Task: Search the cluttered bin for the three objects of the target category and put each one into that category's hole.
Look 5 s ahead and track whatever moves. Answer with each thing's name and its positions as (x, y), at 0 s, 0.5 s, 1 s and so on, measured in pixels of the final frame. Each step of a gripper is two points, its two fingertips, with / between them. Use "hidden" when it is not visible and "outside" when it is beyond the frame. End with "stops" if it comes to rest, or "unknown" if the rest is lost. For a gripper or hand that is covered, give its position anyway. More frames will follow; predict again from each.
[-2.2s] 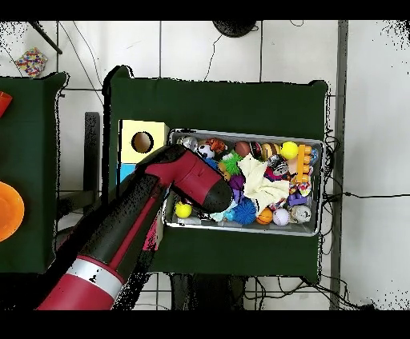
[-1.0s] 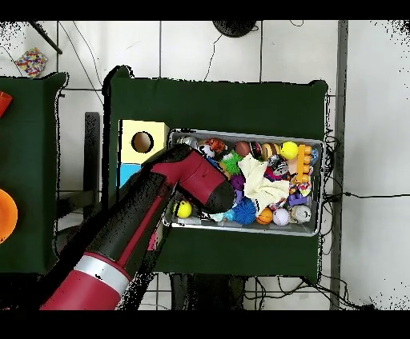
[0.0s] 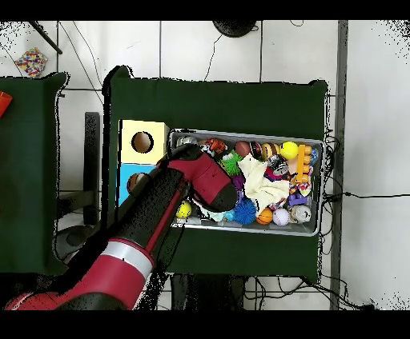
gripper: (181, 185)/(182, 173) (181, 185)/(182, 173) (181, 184)/(181, 174) (181, 180)/(181, 177) (180, 181)/(181, 178) (177, 186)/(177, 182) (173, 191)/(173, 187) (171, 191)/(171, 187) (161, 184)/(160, 179) (157, 182)/(157, 178) (156, 176)/(155, 173)

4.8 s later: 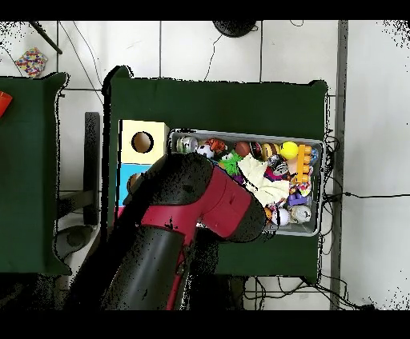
blue and white patterned plush toy: hidden (146, 175) (145, 169) (144, 164) (144, 160) (147, 159) (150, 157) (146, 152) (144, 154) (144, 162) (145, 168)
gripper: (157, 179)/(157, 176) (152, 170)/(152, 167) (152, 164)/(152, 160) (151, 158)/(151, 155) (148, 154)/(148, 151) (152, 154)/(152, 150) (155, 152)/(155, 149) (151, 149)/(151, 146) (147, 151)/(147, 148) (146, 158)/(146, 154) (147, 163)/(147, 160)

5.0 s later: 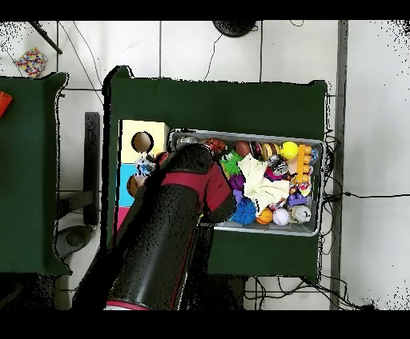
blue and white patterned plush toy: (145, 168) (145, 175) (145, 176) (144, 177) (144, 177) (143, 178) (141, 182) stops
gripper: (147, 163)/(147, 160) (150, 166)/(150, 163) (152, 167)/(152, 164) (151, 169)/(151, 165) (150, 169)/(150, 166) (150, 174)/(150, 171) (150, 178)/(150, 175) (150, 178)/(150, 175) (148, 177)/(148, 174) (145, 177)/(145, 175) (144, 178)/(143, 175)

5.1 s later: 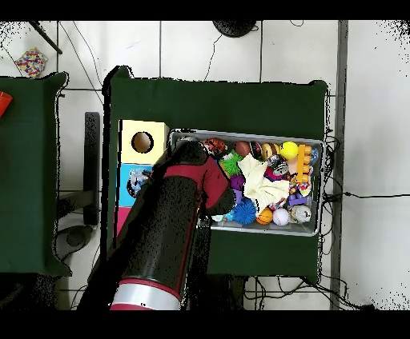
gripper: (144, 178)/(143, 175) (144, 178)/(144, 175) (145, 180)/(145, 174) (147, 186)/(146, 173) (148, 187)/(146, 174) (152, 196)/(148, 182) (191, 200)/(186, 186) (226, 198)/(221, 184) (236, 199)/(231, 185) (236, 192)/(231, 179) (235, 187)/(229, 174)

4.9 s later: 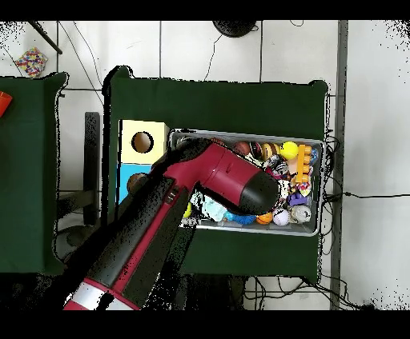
gripper: (236, 187)/(230, 174) (230, 184)/(225, 171) (234, 181)/(229, 168) (236, 182)/(230, 170) (239, 183)/(233, 171) (241, 180)/(235, 168) (245, 173)/(239, 161) (250, 171)/(244, 159) (248, 174)/(242, 162) (245, 179)/(240, 167) (245, 175)/(239, 164)

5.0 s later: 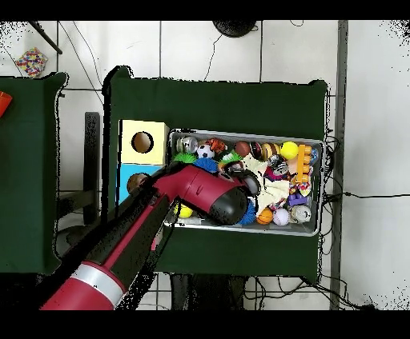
gripper: (245, 175)/(239, 164) (241, 177)/(236, 166) (237, 188)/(230, 179) (237, 193)/(230, 184) (240, 192)/(232, 182) (244, 188)/(237, 178) stops

